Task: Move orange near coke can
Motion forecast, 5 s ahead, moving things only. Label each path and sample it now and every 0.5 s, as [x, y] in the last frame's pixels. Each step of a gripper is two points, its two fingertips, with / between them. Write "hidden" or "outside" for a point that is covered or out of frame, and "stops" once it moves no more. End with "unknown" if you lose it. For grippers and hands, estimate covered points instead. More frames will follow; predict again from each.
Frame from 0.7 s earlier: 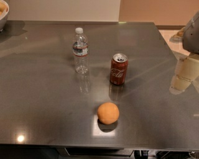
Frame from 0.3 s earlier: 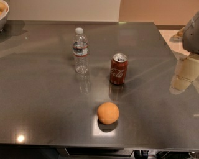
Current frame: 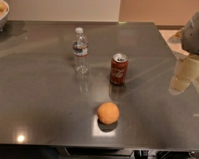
orange: [108, 113] [108, 113] [108, 113] [108, 113] [108, 113] [108, 113] [108, 114] [113, 106] [122, 97] [130, 88] [133, 85]
robot gripper: [169, 41]/[172, 93] [154, 52]/[160, 106] [137, 65]/[143, 121] [123, 76]/[130, 134] [114, 85]/[120, 139] [108, 92]/[113, 140] [104, 103]/[106, 128] [110, 96]/[111, 119] [119, 87]/[118, 107] [128, 80]/[125, 98] [132, 77]/[127, 93]

